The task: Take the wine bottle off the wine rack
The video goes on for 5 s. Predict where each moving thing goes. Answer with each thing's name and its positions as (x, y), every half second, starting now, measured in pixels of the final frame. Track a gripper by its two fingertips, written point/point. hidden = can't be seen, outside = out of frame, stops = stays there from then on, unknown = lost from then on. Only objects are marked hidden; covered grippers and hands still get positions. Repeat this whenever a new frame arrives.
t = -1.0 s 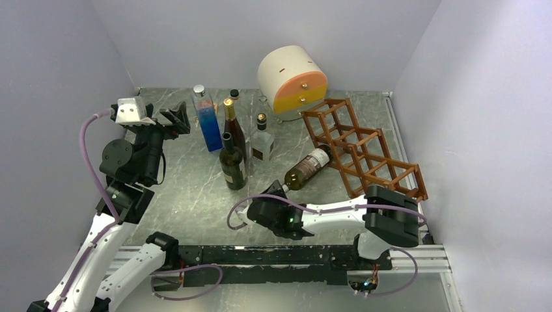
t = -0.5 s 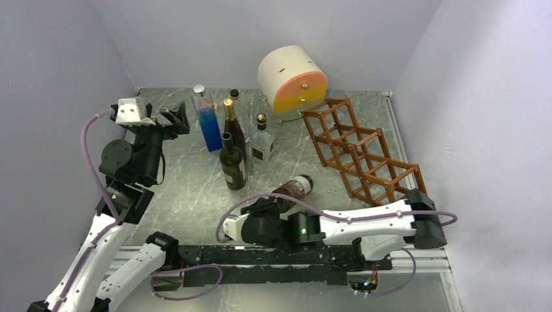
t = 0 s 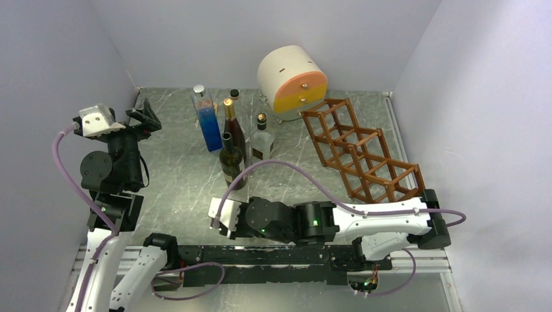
dark green wine bottle: hidden (204, 188) (190, 170) (198, 158) (200, 154) (203, 151) (204, 150) stops
robot's left gripper: (112, 107)/(144, 97) (93, 125)/(123, 108) (86, 128)/(116, 110) stops
robot's right gripper: (222, 219)/(224, 209) (178, 179)/(183, 171) (168, 150)/(174, 142) (178, 139)/(184, 133) (179, 130)/(185, 125) (184, 129)/(190, 124) (185, 129)/(191, 124) (185, 129)/(191, 124) (184, 126)/(191, 121) (185, 125)/(192, 120) (179, 128)/(196, 115)

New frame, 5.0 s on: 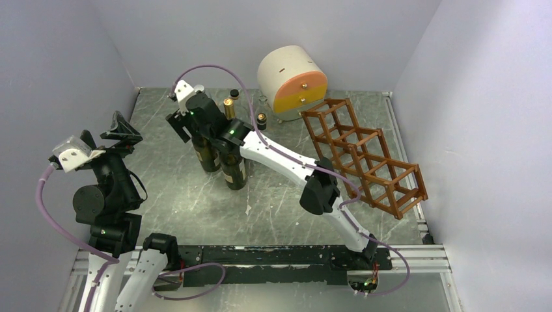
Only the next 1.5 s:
robot's left gripper: (86, 128)/(116, 110) (96, 124)/(127, 108) (91, 95)/(128, 86) (83, 89)/(122, 82)
robot's right gripper: (177, 128)/(195, 113) (194, 109)/(220, 84) (338, 88)/(376, 87) (360, 95)/(395, 94)

